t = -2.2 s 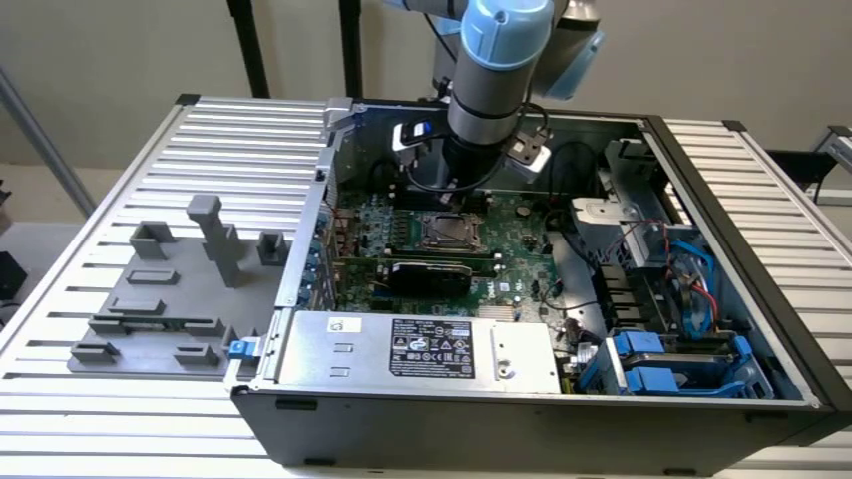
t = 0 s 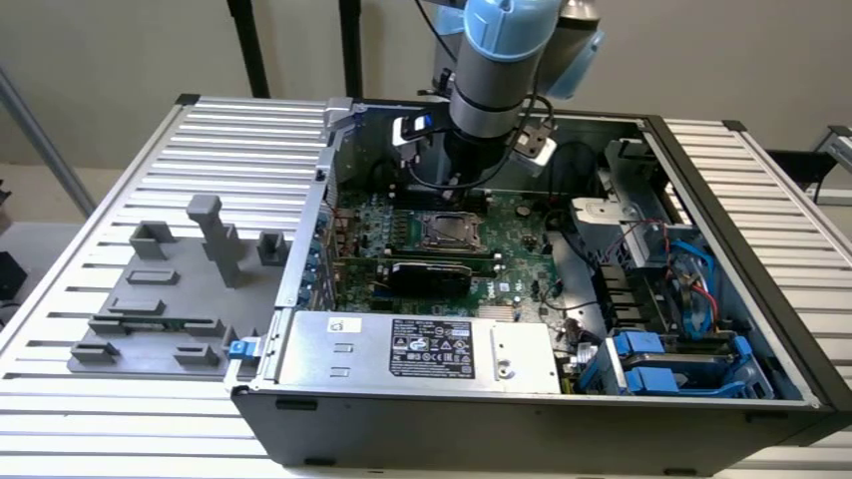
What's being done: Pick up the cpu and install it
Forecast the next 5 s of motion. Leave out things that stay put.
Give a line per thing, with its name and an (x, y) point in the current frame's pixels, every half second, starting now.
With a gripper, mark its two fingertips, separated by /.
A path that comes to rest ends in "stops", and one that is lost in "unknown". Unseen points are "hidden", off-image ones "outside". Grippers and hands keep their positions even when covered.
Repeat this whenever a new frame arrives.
gripper: (458, 203)/(458, 203) (458, 206)/(458, 206) (456, 209)/(456, 209) (453, 212)/(454, 212) (451, 215)/(452, 215) (450, 217)/(450, 217) (449, 219)/(449, 218) (446, 219)/(446, 219) (440, 219)/(440, 219) (435, 221)/(436, 221) (432, 221)/(433, 221)

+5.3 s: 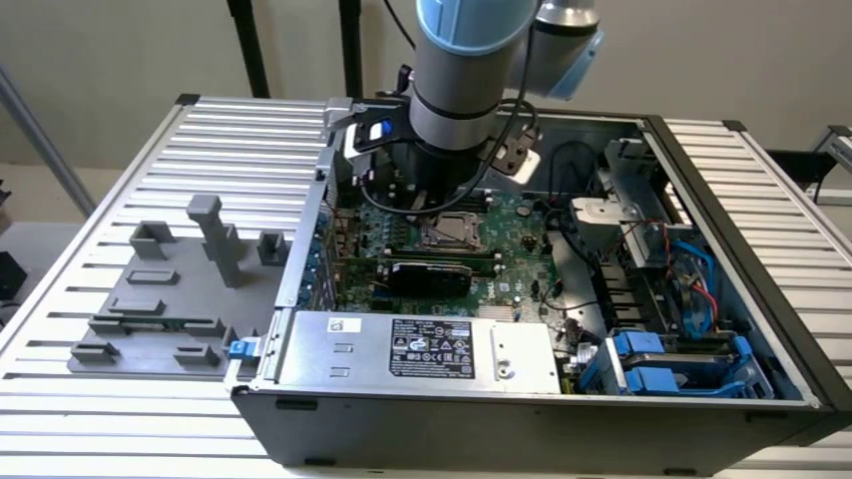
gripper: (431, 222)/(431, 222) (430, 226)/(430, 226) (429, 230)/(429, 229) (426, 233)/(427, 233) (424, 235)/(425, 235) (422, 235)/(423, 235) (421, 236)/(421, 236) (420, 238)/(420, 238) stops

